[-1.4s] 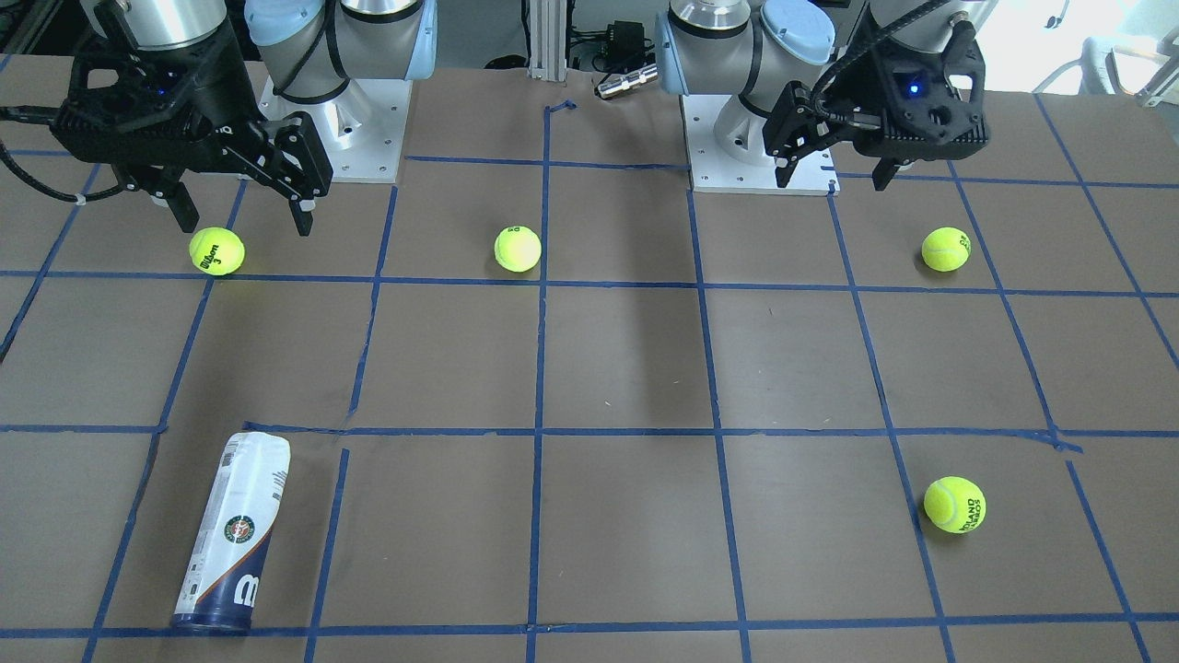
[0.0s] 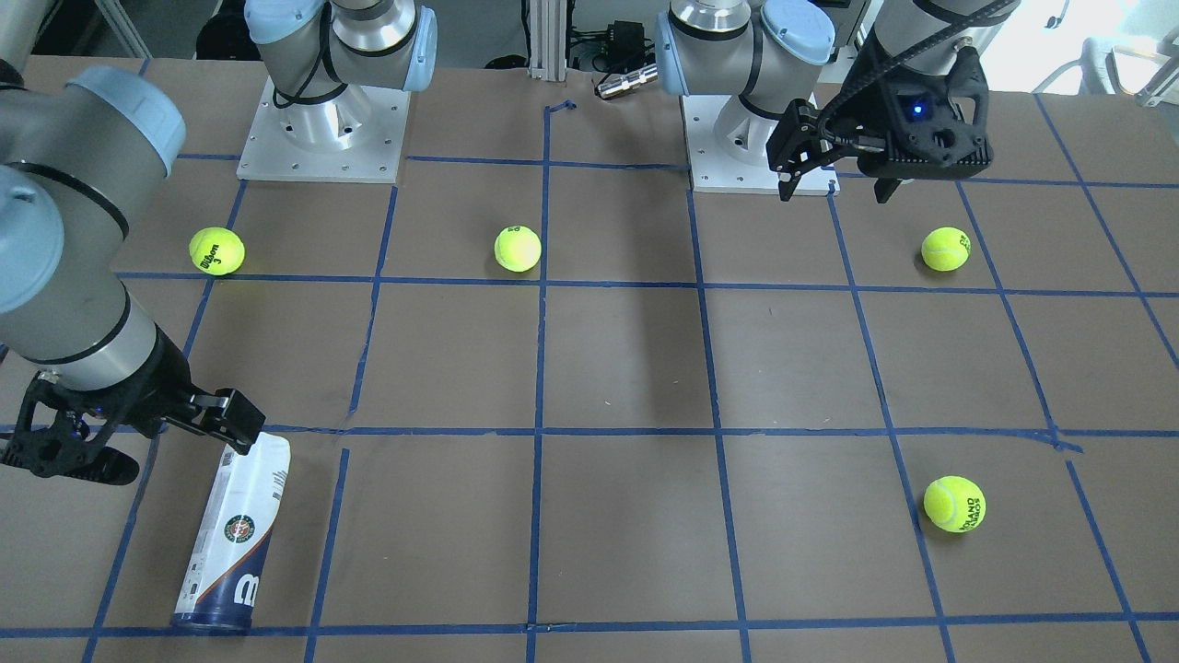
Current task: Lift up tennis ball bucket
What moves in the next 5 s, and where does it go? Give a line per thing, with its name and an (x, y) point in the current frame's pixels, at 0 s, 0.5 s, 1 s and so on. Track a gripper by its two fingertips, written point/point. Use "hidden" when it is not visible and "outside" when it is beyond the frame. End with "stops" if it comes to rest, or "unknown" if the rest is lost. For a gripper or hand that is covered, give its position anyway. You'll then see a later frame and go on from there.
white and blue tennis ball can: (234, 530) (234, 530) (234, 530) (235, 532) (234, 534) (281, 535) (366, 535) (449, 533) (513, 518) (577, 503) (594, 500)
robot's left gripper: (874, 197)/(786, 196) (876, 206)/(788, 206) (881, 204)/(792, 203) (880, 182)/(789, 180) (874, 172)/(783, 167) (866, 177)/(778, 172) (871, 189)/(782, 184) (875, 197)/(786, 193) (866, 220)/(778, 216) stops
robot's right gripper: (248, 444)/(163, 429) (266, 513)/(190, 497) (283, 522)/(212, 508) (289, 521)/(220, 509) (282, 524)/(225, 515) (279, 526)/(219, 523) (357, 512)/(296, 528) (456, 494)/(409, 534) (539, 484)/(518, 535) (587, 477)/(581, 528) (599, 473)/(598, 524)

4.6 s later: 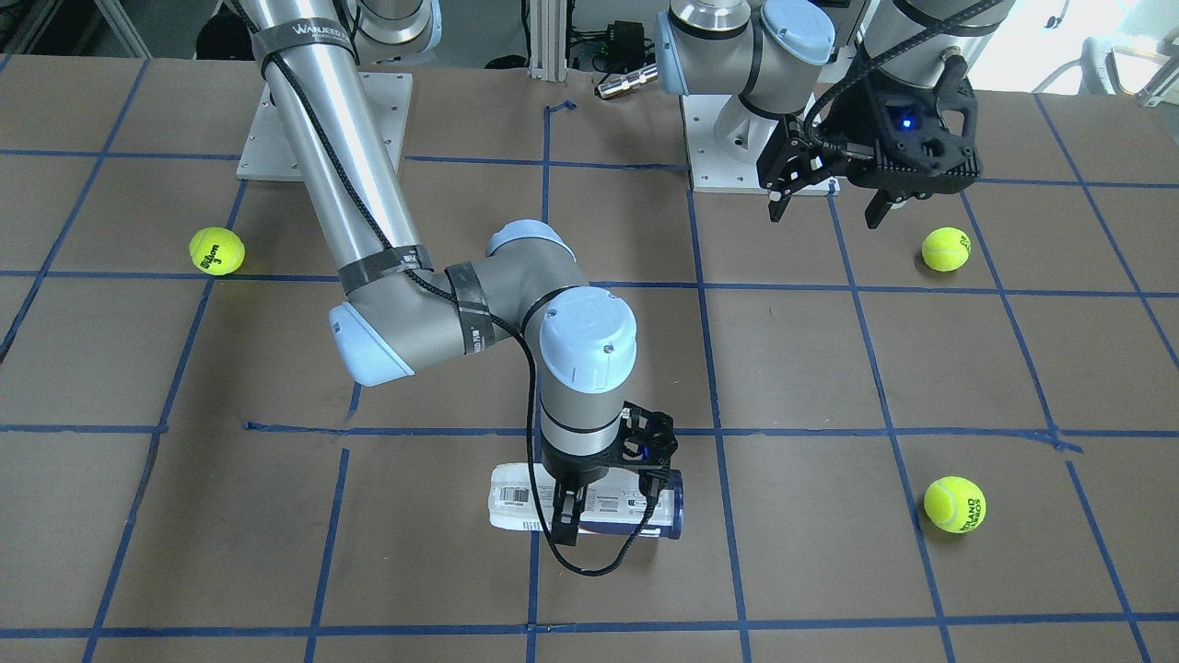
white and blue tennis ball can: (586, 501) (596, 500) (605, 499) (615, 497) stops
robot's left gripper: (863, 224)/(775, 219) (862, 225)/(775, 220) (861, 226)/(774, 221) (863, 227)/(775, 222) (854, 253)/(768, 243) (801, 340)/(724, 323) (770, 399)/(702, 381) (752, 449)/(692, 430) (734, 484)/(679, 466) (716, 504)/(666, 487) (693, 503)/(648, 489)
robot's right gripper: (590, 475)/(586, 527) (600, 473)/(599, 524) (600, 462)/(599, 527) (552, 452)/(534, 522) (447, 399)/(372, 460) (328, 285)/(220, 310) (334, 209)/(235, 205) stops

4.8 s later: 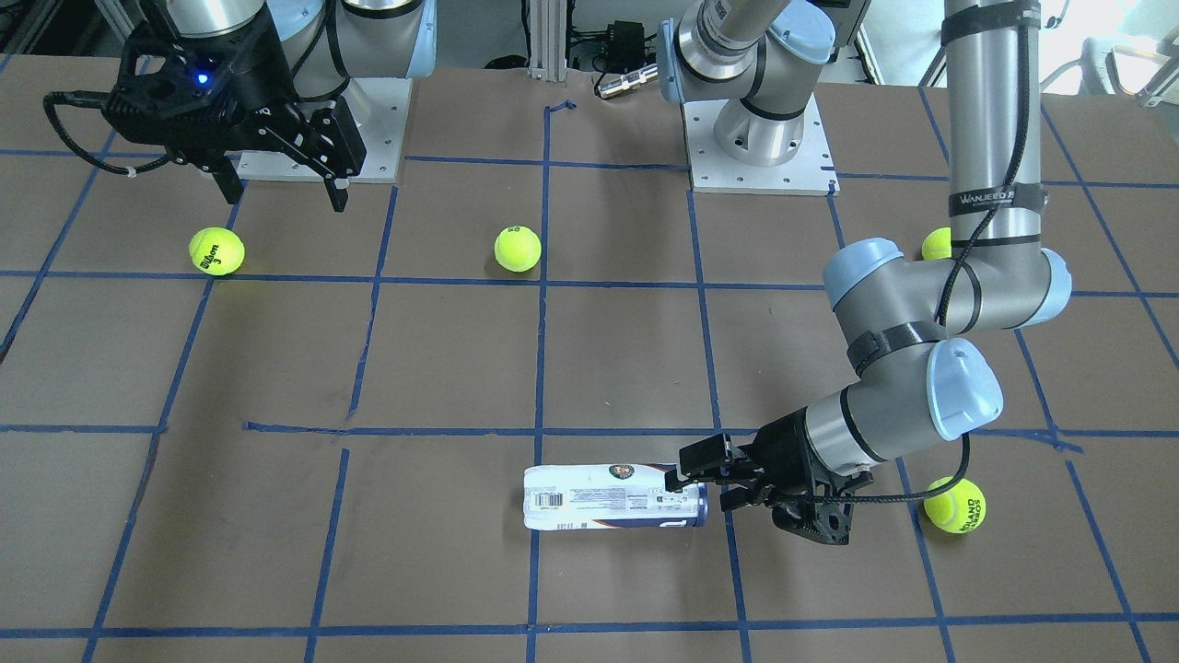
white and blue tennis ball can: (615, 497) (617, 498) (619, 499) (654, 524) (696, 526) (702, 512) (686, 498) stops
robot's left gripper: (700, 505)/(654, 490) (686, 498)/(645, 488) (669, 499)/(656, 497) (697, 518)/(687, 519) (711, 523)/(711, 523) (694, 502)/(694, 502) (672, 493)/(672, 493) (672, 488)/(655, 487) (704, 474)/(624, 468) (737, 413)/(641, 405) (812, 304)/(713, 297)

